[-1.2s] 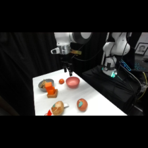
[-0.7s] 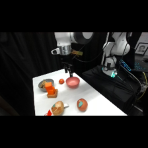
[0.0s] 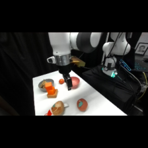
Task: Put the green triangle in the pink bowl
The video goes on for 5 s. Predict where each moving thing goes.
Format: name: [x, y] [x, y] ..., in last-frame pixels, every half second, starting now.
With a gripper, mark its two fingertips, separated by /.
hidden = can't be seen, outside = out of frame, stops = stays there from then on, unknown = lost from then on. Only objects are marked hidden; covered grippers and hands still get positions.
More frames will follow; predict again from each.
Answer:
black robot gripper: [66, 83]/[70, 90] [66, 96]/[69, 104] outside outside outside outside outside outside outside outside [74, 80]/[75, 81]

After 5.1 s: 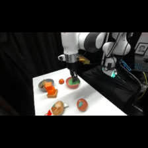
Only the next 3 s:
green triangular toy: [74, 81] [72, 75] [72, 74] [72, 77] [72, 80] [73, 83] [73, 83]
black robot gripper: [74, 80]/[75, 81] [71, 73]/[72, 75] [71, 73]/[72, 74] [71, 76]/[72, 77] [71, 78]/[72, 80] [70, 75]/[72, 79] [71, 73]/[73, 76]

